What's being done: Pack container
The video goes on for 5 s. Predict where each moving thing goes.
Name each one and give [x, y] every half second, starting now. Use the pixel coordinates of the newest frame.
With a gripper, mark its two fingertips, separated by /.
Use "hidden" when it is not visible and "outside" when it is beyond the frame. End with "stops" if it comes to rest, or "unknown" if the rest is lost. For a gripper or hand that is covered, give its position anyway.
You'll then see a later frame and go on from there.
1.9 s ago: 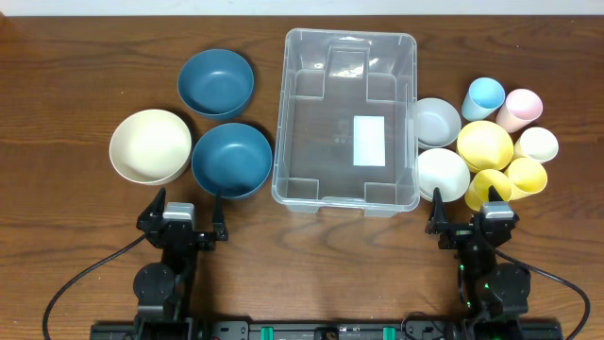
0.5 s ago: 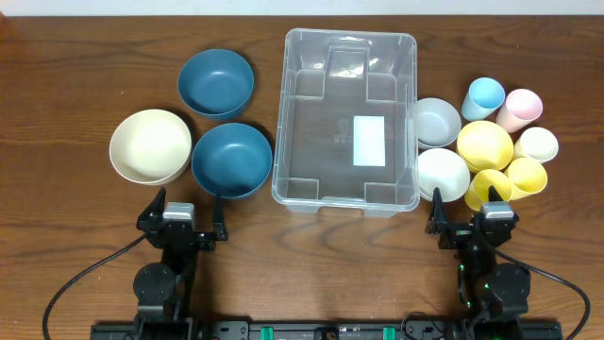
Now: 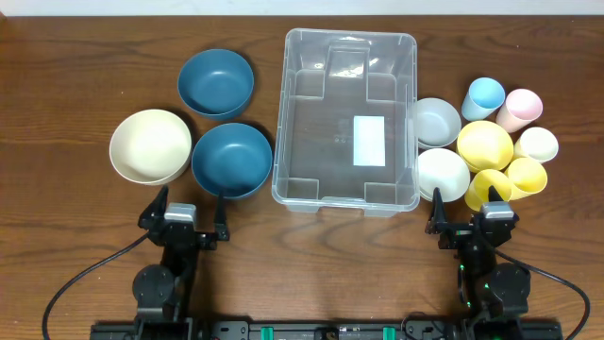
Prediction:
large cream bowl: [150, 146] [150, 146] [150, 146] [150, 146] [150, 146] [150, 146] [150, 146] [151, 146] [147, 146] [126, 127] [170, 76]
robot's left gripper: [168, 184]/[220, 191] [150, 148]/[210, 155] [172, 123]/[223, 129] [133, 149]/[179, 128] [68, 201]/[97, 158] [94, 201]/[118, 163] [116, 185]/[142, 152] [125, 174]/[134, 161] [119, 172]/[120, 171] [98, 158]/[98, 157] [135, 87]/[136, 86]

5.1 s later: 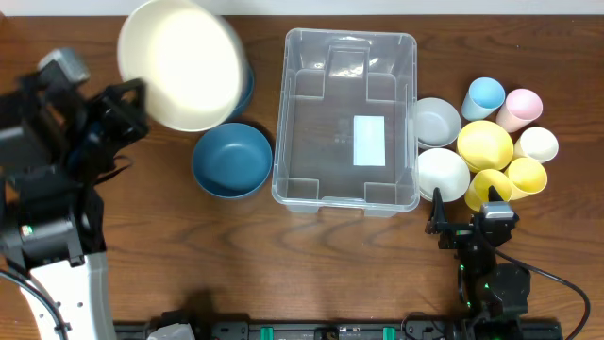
large cream bowl: [182, 64] [316, 90] [349, 110] [357, 68] [357, 81] [355, 103] [354, 113] stops
robot's left gripper: [156, 73]/[156, 72] [278, 73]/[279, 74] [312, 87]/[313, 87] [315, 62]/[316, 62] [318, 79]/[319, 79] [309, 77]/[328, 78] [295, 70]/[304, 71] [339, 120]/[340, 120] [349, 150]/[350, 150] [357, 157]/[358, 158] [358, 158]/[358, 158]

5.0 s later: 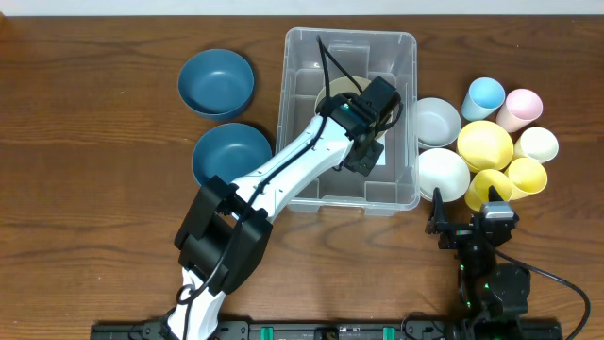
large cream bowl: [354, 113] [353, 112] [352, 110] [350, 100] [347, 93] stops
robot's left gripper: [358, 158]/[358, 158] [359, 162]/[360, 162] [360, 149]/[361, 150] [363, 135]/[364, 136] [350, 129]/[351, 129] [347, 109]/[348, 109] [205, 102]/[230, 103] [170, 148]/[199, 137] [186, 174]/[214, 163] [190, 178]/[214, 169] [203, 180]/[204, 179]

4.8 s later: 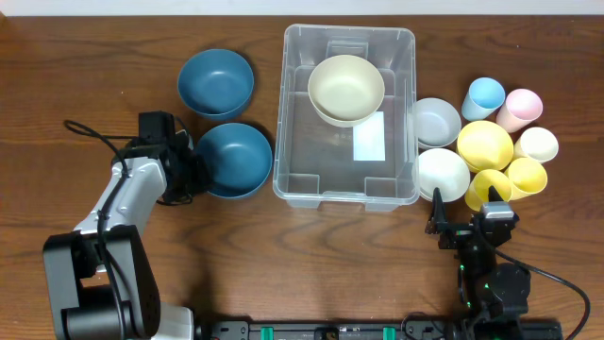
dark blue bowl: [233, 161] [215, 139] [236, 100] [321, 75] [354, 74] [350, 79] [346, 88] stops
robot's left gripper: [199, 182]/[207, 178] [190, 177]/[191, 177] [188, 95]/[189, 94] [309, 72]/[310, 73] [317, 60]/[318, 60] [314, 74]/[315, 74] [305, 71]/[327, 73] [240, 47]/[266, 46] [137, 61]/[187, 44] [149, 87]/[187, 56] [177, 119]/[209, 92]

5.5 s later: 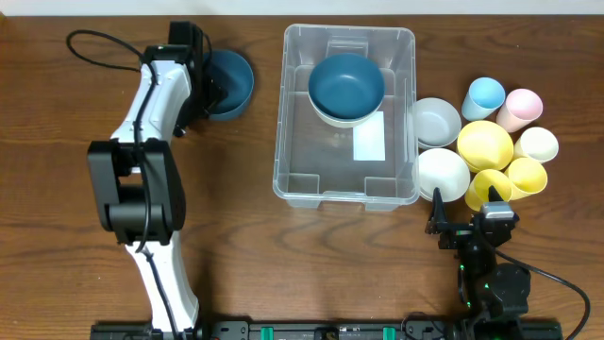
dark blue bowl: [216, 84] [214, 89] [211, 94] [210, 99] [197, 73] [278, 52] [330, 60] [353, 66] [353, 68] [353, 75] [349, 82]
robot's left gripper: [181, 127]/[211, 102] [184, 126]/[199, 114] [179, 126]/[186, 120] [180, 123]/[181, 123] [163, 89]/[164, 89] [248, 64]/[250, 63] [304, 67]/[305, 67] [312, 69]/[313, 69] [313, 71]/[314, 71] [313, 78]/[315, 78] [299, 79]/[331, 74]

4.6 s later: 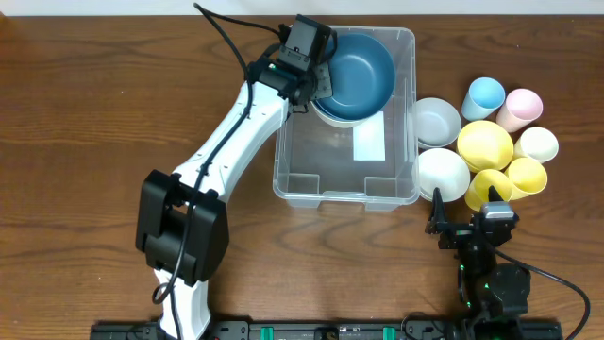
robot's left gripper: [314, 79]/[315, 79] [296, 78]/[329, 73] [176, 47]/[225, 28] [71, 91]/[116, 58] [66, 93]/[111, 59] stops
robot's right gripper: [437, 190]/[488, 189] [437, 190]/[488, 189] [437, 190]/[488, 189] [437, 190]/[488, 189] [437, 190]/[488, 189] [436, 190]/[487, 188] [439, 188]/[488, 182] [490, 176]/[549, 194] [450, 172]/[504, 181] [508, 189]/[554, 229] [509, 193]/[539, 225]

